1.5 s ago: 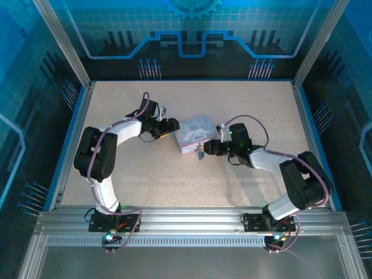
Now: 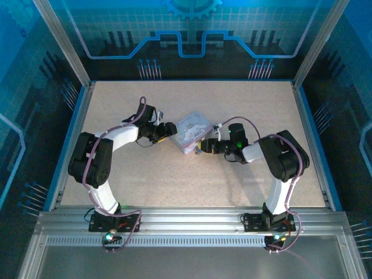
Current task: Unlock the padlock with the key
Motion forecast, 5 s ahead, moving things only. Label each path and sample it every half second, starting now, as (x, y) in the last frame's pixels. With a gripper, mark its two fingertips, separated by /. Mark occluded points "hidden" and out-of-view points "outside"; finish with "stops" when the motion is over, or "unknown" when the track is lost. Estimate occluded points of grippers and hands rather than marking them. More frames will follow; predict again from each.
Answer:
small blue padlock with key: (198, 149) (198, 150) (198, 151) (198, 153) (199, 152) (199, 148) (207, 147) (211, 157) (211, 175) (211, 184) (210, 184)
robot's left gripper: (165, 138)/(176, 133) (165, 138)/(176, 133) (165, 139)/(176, 134) (165, 139)/(175, 134) (164, 139)/(175, 134) (164, 140)/(175, 135) (162, 138)/(175, 133) (147, 115)/(163, 109) (130, 120)/(146, 112) (128, 121)/(144, 113) (127, 120)/(143, 112)
robot's right gripper: (198, 145)/(203, 145) (197, 144)/(200, 144) (197, 147)/(200, 147) (199, 149)/(200, 149) (200, 149)/(200, 149) (203, 146)/(203, 146) (210, 140)/(210, 140) (217, 154)/(217, 154) (214, 179)/(214, 179) (209, 179)/(209, 179) (208, 175)/(213, 174)

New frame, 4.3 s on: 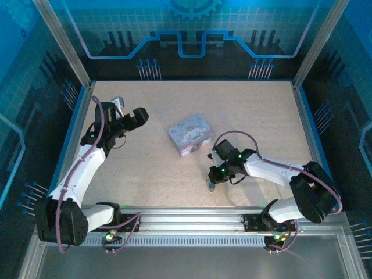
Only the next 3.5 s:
robot's left gripper: (128, 121)/(145, 113) (128, 121)/(144, 113) (121, 122)/(138, 114) (111, 122)/(131, 115) (107, 131)/(128, 125) (110, 130)/(130, 126) (113, 131)/(133, 129) (119, 134)/(138, 132)
robot's right gripper: (211, 179)/(211, 179) (207, 178)/(210, 177) (214, 156)/(221, 154) (241, 140)/(255, 139) (247, 135)/(268, 136) (242, 132)/(262, 130) stops

